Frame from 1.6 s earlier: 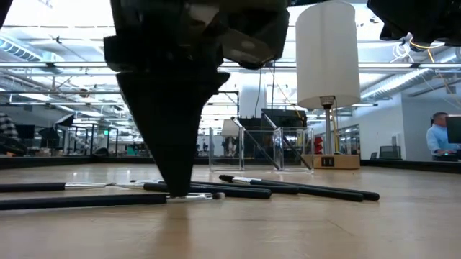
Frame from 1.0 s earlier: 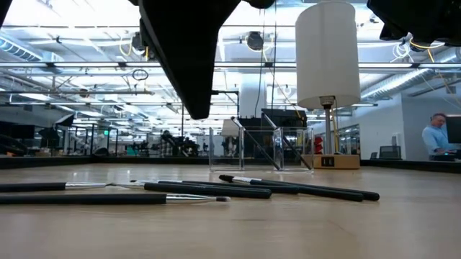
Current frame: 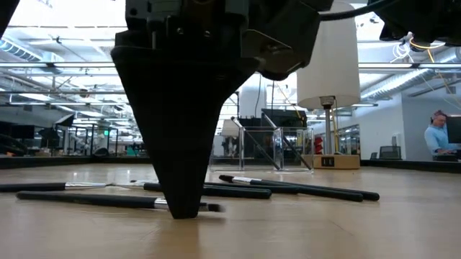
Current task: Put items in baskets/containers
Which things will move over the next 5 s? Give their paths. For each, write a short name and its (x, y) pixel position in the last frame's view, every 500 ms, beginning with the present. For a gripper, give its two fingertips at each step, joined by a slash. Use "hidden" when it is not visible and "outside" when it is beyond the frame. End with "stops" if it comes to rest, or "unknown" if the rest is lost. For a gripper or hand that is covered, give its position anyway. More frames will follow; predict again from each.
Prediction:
black makeup brush with rounded bristles: (120, 201) (107, 206) (97, 210) (108, 202) (107, 197) (101, 197) stops
robot's left gripper: (175, 235)/(178, 256) outside outside (201, 214)/(201, 214) (190, 149)/(190, 150) (171, 92)/(171, 92) outside outside outside (127, 19)/(126, 19) (134, 34)/(133, 34)
robot's right gripper: (362, 11)/(362, 11) (362, 13)/(362, 13) (362, 13)/(362, 13) (362, 13)/(362, 13) (362, 14)/(362, 14) (362, 15)/(362, 15) (362, 20)/(362, 20) (361, 27)/(361, 27) (353, 34)/(353, 34) (331, 21)/(331, 21) (246, 6)/(246, 6)

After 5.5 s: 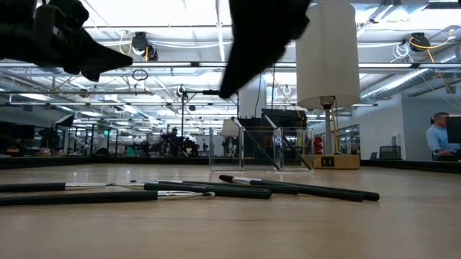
black makeup brush with small tip: (295, 188) (295, 188) (295, 188) (295, 188) (317, 187) (370, 184) (424, 182) (444, 181) (443, 181) (441, 181) (375, 132)
black spoolie brush: (300, 187) (300, 187) (300, 187) (300, 187) (309, 187) (331, 186) (354, 185) (363, 185) stops
robot's right gripper: (215, 94)/(215, 94) (247, 150)/(250, 151) (245, 155)/(249, 157) (245, 166)/(250, 166) (245, 175)/(251, 174) (283, 169)/(286, 166) (427, 153)/(429, 149) outside outside outside (401, 170)/(401, 170)

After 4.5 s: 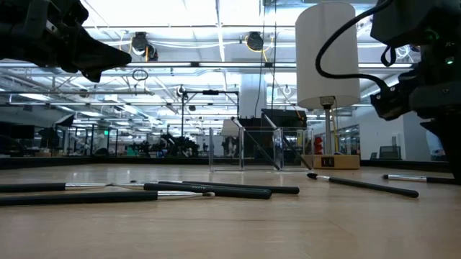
black makeup brush with small tip: (441, 181) (375, 132) (309, 82) (241, 17) (219, 35) (215, 61) (213, 64) (216, 72) (219, 81) (221, 100) (223, 113)
robot's right gripper: outside (401, 170)/(401, 170) (323, 115)/(323, 115) (230, 19)/(230, 19) (217, 40)/(217, 40) (213, 77)/(213, 77) (211, 72)/(211, 72) (214, 80)/(214, 80) (216, 87)/(216, 87) (223, 105)/(223, 105) (219, 120)/(219, 120)

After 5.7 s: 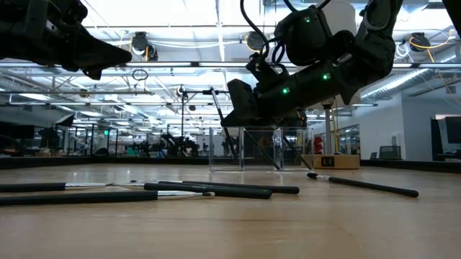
black makeup brush with small tip: (224, 124) (221, 137) stops
robot's left gripper: (133, 57)/(132, 55) (133, 57)/(132, 55) (133, 57)/(132, 56) (133, 61)/(131, 59) (133, 57)/(132, 55) (133, 61)/(131, 60) (134, 74)/(133, 73) (133, 76)/(133, 75) (130, 83)/(130, 82) (133, 61)/(132, 59) (135, 59)/(134, 58)
robot's right gripper: (220, 130)/(220, 130) (218, 130)/(221, 130) (218, 90)/(222, 92) outside (336, 15)/(336, 15) (338, 35)/(338, 35) (339, 28)/(339, 28) (333, 53)/(333, 53) (330, 62)/(330, 62) outside outside

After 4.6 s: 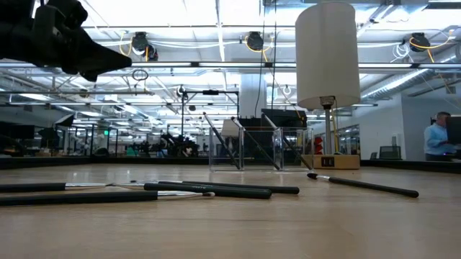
black spoolie brush: (363, 185) (363, 185) (363, 185) (363, 185) (363, 185) (358, 185) (354, 185) (355, 185) (386, 184) (401, 183) (390, 179)
robot's left gripper: (133, 62)/(132, 61) (135, 57)/(134, 56) (135, 54)/(135, 52) stops
robot's right gripper: outside outside (325, 89)/(325, 89) (317, 144)/(324, 140) (295, 145)/(309, 143) (293, 158)/(311, 157) (315, 200)/(334, 199) (323, 205)/(339, 204) (385, 217)/(390, 210) (392, 205)/(391, 199) (400, 225)/(400, 225)

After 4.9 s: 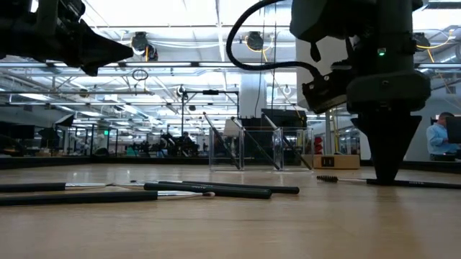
black spoolie brush: (394, 183) (364, 151) (290, 83) (235, 23) (223, 21) (228, 27) (230, 36) (232, 60) (242, 79) (254, 95) (252, 103)
robot's right gripper: (400, 225)/(400, 224) (351, 170)/(351, 170) (292, 107)/(292, 107) (217, 6)/(217, 6) (217, 17)/(217, 17) (225, 32)/(225, 32) (232, 19)/(232, 19) (224, 56)/(224, 56) (241, 83)/(241, 83) (249, 97)/(249, 97) (248, 114)/(248, 114)

